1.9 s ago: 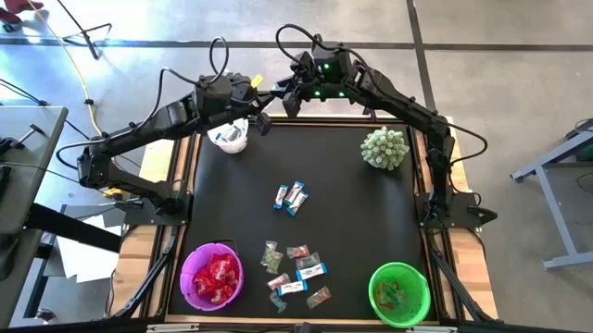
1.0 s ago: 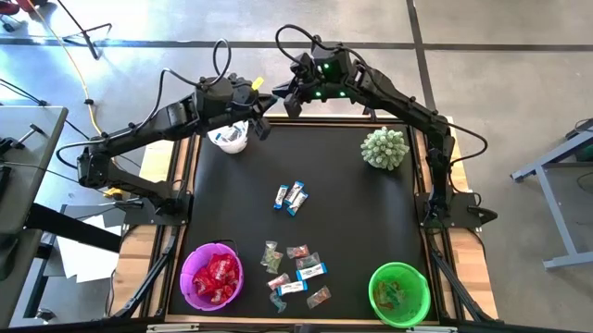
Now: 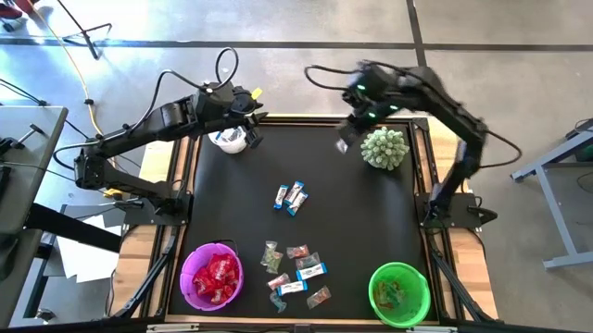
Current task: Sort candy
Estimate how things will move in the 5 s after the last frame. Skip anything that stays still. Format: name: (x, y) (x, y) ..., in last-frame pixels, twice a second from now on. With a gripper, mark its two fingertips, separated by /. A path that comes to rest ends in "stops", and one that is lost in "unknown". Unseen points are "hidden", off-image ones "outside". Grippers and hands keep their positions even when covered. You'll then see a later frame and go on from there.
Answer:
teal candy in clear wrapper: (342, 145) (378, 212) (388, 244) (391, 269) (394, 293) stops
yellow-green candy in clear wrapper: (269, 253) (269, 253) (269, 253) (269, 253) (269, 253) (269, 253) (269, 253) (269, 253) (269, 254) (274, 249) (294, 225)
left gripper: (263, 105)/(268, 114) (262, 105)/(268, 113) (264, 120)/(270, 128) (267, 140)/(273, 147) (270, 159)/(276, 166) (250, 228)/(250, 240) (266, 247)/(258, 259) (273, 247)/(262, 258) (272, 251)/(266, 258) (275, 249)/(273, 252) (295, 224)/(294, 227)
right gripper: (344, 142)/(341, 140) (382, 208)/(378, 206) (392, 242)/(388, 240) (395, 268)/(391, 266) (398, 294)/(394, 291) (402, 292)/(387, 285) (394, 280)/(379, 272) (396, 277)/(381, 268) (401, 274)/(385, 266) (402, 267)/(388, 258) (389, 241)/(380, 228)

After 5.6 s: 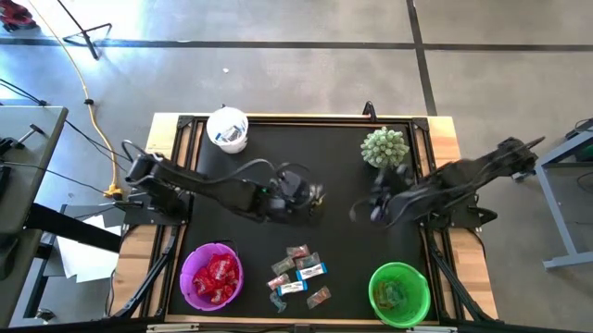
yellow-green candy in clear wrapper: (318, 195) (325, 176) (327, 166) (328, 165) (328, 163) (341, 164) (383, 219) (419, 265) hidden (391, 295) (391, 295)
left gripper: (319, 193)/(319, 197) (327, 177)/(328, 179) (330, 166)/(331, 169) (329, 165)/(330, 168) (329, 164)/(330, 166) (325, 173)/(331, 184) (314, 191)/(320, 207) (307, 203)/(312, 220) (297, 208)/(299, 225) (287, 219)/(284, 234) (291, 231)/(286, 245)
right gripper: (372, 210)/(371, 193) (349, 171)/(353, 161) (338, 168)/(342, 159) (331, 165)/(333, 159) (323, 161)/(324, 158) (336, 160)/(337, 157) (380, 216)/(379, 213) (413, 277)/(408, 274) (398, 293)/(389, 287) (389, 287)/(376, 277) (388, 285)/(374, 275)

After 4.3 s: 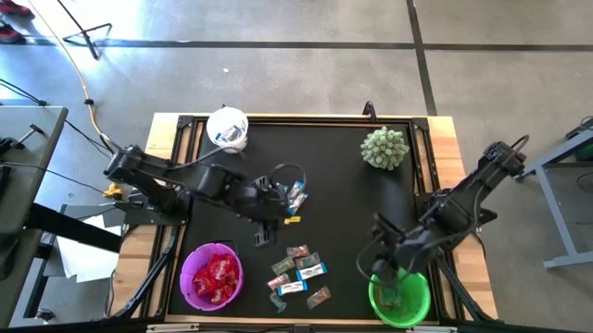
red candy in clear wrapper: (297, 252) hidden hidden hidden hidden hidden (309, 191) (311, 182) (312, 175) (314, 179) (317, 182)
left gripper: (285, 215)/(283, 230) (290, 226)/(285, 241) (294, 237)/(288, 251) (298, 249)/(290, 261) (296, 253)/(293, 257) (307, 231)/(306, 235) (309, 190)/(310, 193) (310, 180)/(312, 184) (312, 174)/(314, 176) (315, 177)/(317, 180) (317, 180)/(319, 183)
right gripper: (390, 288)/(376, 278) (389, 286)/(375, 276) (387, 284)/(374, 273) (385, 282)/(372, 270) (385, 282)/(372, 270) (384, 277)/(371, 265) (359, 257)/(357, 243) (341, 230)/(340, 217) (325, 207)/(325, 194) (319, 201)/(321, 190) (316, 197)/(318, 187)

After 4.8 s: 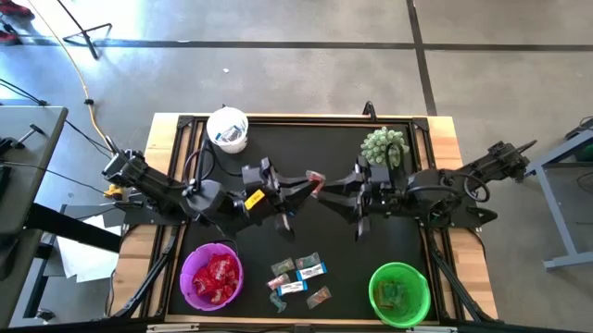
red candy in clear wrapper: (316, 181) (317, 182) (319, 183) (322, 191) (350, 220) (388, 281) hidden hidden (390, 298) stops
left gripper: (317, 179)/(319, 182) (318, 182)/(319, 185) (319, 184)/(320, 187) (313, 189)/(322, 201) (290, 200)/(292, 219) (288, 213)/(290, 231) (288, 215)/(290, 232) (277, 221)/(279, 238) (265, 227)/(266, 244) (261, 229)/(261, 246) (261, 229)/(260, 246)
right gripper: (316, 198)/(318, 187) (316, 195)/(318, 187) (317, 192)/(319, 188) (320, 194)/(321, 191) (351, 226)/(351, 222) (392, 284)/(390, 281) (398, 300)/(389, 292) (368, 294)/(356, 282) (334, 290)/(323, 278) (323, 298)/(312, 287) (320, 300)/(310, 292)

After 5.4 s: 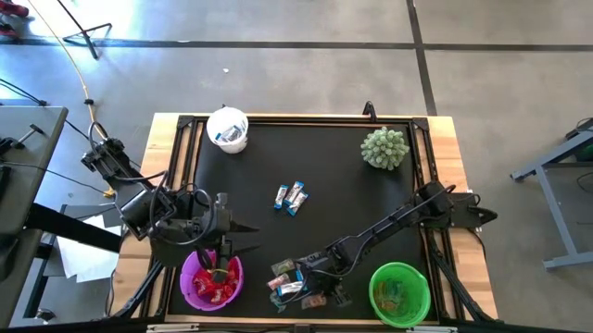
orange candy in clear wrapper: (314, 301) (313, 296) (318, 282) (347, 288) (376, 294) (406, 300) stops
left gripper: (259, 229)/(259, 246) (259, 228)/(261, 244) (259, 228)/(261, 244) (263, 220)/(266, 235) (267, 212)/(270, 226) (271, 203)/(274, 216) (269, 210)/(273, 224) (255, 221)/(256, 237) (244, 223)/(245, 239) (243, 221)/(245, 238) (243, 219)/(245, 234)
right gripper: (316, 300)/(310, 295) (314, 295)/(311, 292) (320, 280)/(317, 277) (351, 287)/(345, 283) (381, 294)/(372, 288) (412, 302)/(400, 293) (360, 277)/(348, 266) (312, 267)/(302, 255) (311, 265)/(303, 255) (311, 264)/(305, 256) (311, 262)/(307, 257)

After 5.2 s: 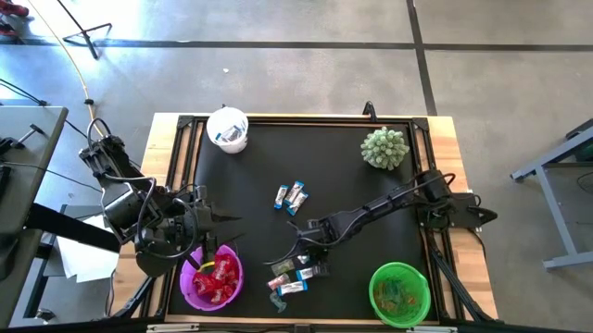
dark candy in clear wrapper: (309, 259) (332, 275) (350, 289) hidden (393, 290) stops
left gripper: (243, 217)/(246, 233) (240, 213)/(242, 228) (237, 209)/(240, 225) (237, 210)/(240, 226) (238, 217)/(237, 233) (236, 238)/(233, 253) (239, 242)/(236, 256) stops
right gripper: (310, 261)/(308, 257) (335, 275)/(332, 272) (359, 288)/(355, 284) (383, 294)/(375, 287) (370, 283)/(359, 272) (320, 260)/(311, 247) (299, 264)/(290, 251) (294, 269)/(285, 257) (290, 270)/(282, 260) (285, 271)/(279, 264) (281, 272)/(277, 266)

